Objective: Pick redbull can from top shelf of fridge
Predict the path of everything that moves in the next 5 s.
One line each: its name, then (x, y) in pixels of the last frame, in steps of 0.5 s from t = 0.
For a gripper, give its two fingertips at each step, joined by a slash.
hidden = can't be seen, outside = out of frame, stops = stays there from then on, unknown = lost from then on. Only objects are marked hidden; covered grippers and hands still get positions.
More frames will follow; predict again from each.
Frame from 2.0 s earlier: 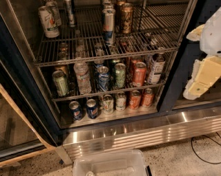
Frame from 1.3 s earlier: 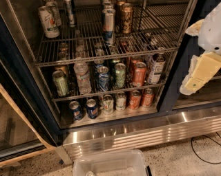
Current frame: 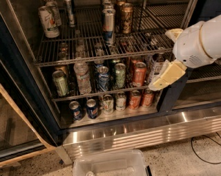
white gripper with yellow fingers: (150, 88)/(166, 33) (142, 82)/(162, 27) (134, 77)/(159, 21) (123, 66)/(154, 9) (113, 59)/(148, 0) (108, 59)/(143, 0) (92, 56)/(126, 1) (81, 55)/(115, 2) (73, 52)/(107, 1) (65, 46)/(101, 0) (58, 40)/(97, 0)

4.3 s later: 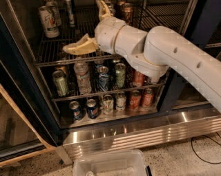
white gripper with yellow fingers: (64, 48)/(98, 0) (63, 42)/(100, 1) (50, 37)/(91, 0) (39, 34)/(84, 0) (32, 32)/(80, 0) (18, 28)/(74, 1) (3, 23)/(68, 2) (5, 25)/(70, 6) (7, 29)/(73, 17) (10, 33)/(76, 26) (12, 36)/(77, 30)

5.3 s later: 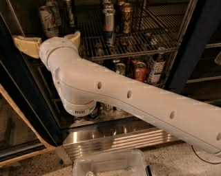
white gripper with yellow fingers: (14, 37)/(78, 32) (26, 30)/(74, 26) (35, 25)/(78, 22) (37, 21)/(85, 19) (39, 18)/(88, 16) (43, 17)/(88, 14) (46, 15)/(94, 13) (48, 15)/(92, 13) (50, 14)/(90, 13) (53, 14)/(87, 12) (56, 13)/(85, 12)

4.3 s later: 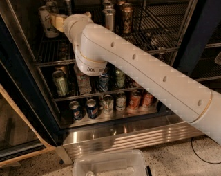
white gripper with yellow fingers: (51, 14)/(88, 12) (55, 13)/(86, 12) (55, 12)/(84, 12) (54, 11)/(83, 11) (52, 10)/(82, 10) (51, 10)/(83, 10) (50, 7)/(81, 7) (51, 3)/(81, 4) (54, 0)/(84, 1) (56, 1)/(85, 1) (57, 2)/(86, 2)

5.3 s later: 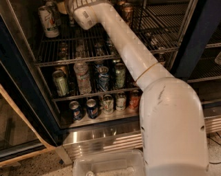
white gripper with yellow fingers: (57, 3)/(86, 2) (56, 3)/(85, 2) (56, 2)/(84, 1) (59, 1)/(83, 1) (59, 2)/(83, 2) (59, 4)/(83, 4) (58, 7)/(81, 5) (60, 7)/(78, 5) (61, 6)/(76, 5) (61, 4)/(75, 3) (58, 2)/(73, 2)

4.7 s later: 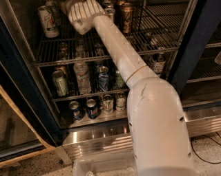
slim silver and blue Red Bull can: hidden hidden hidden hidden hidden (63, 16) (63, 17) (65, 20) (59, 20) (51, 20) (52, 23)
white gripper with yellow fingers: (60, 3)/(75, 3) (57, 2)/(72, 1) (52, 0)/(68, 0) (52, 1)/(68, 0) (52, 6)/(68, 4) (52, 10)/(69, 8) (52, 10)/(69, 9) (54, 14)/(73, 12) (46, 15)/(67, 12) (38, 15)/(61, 11) (38, 18)/(62, 14)

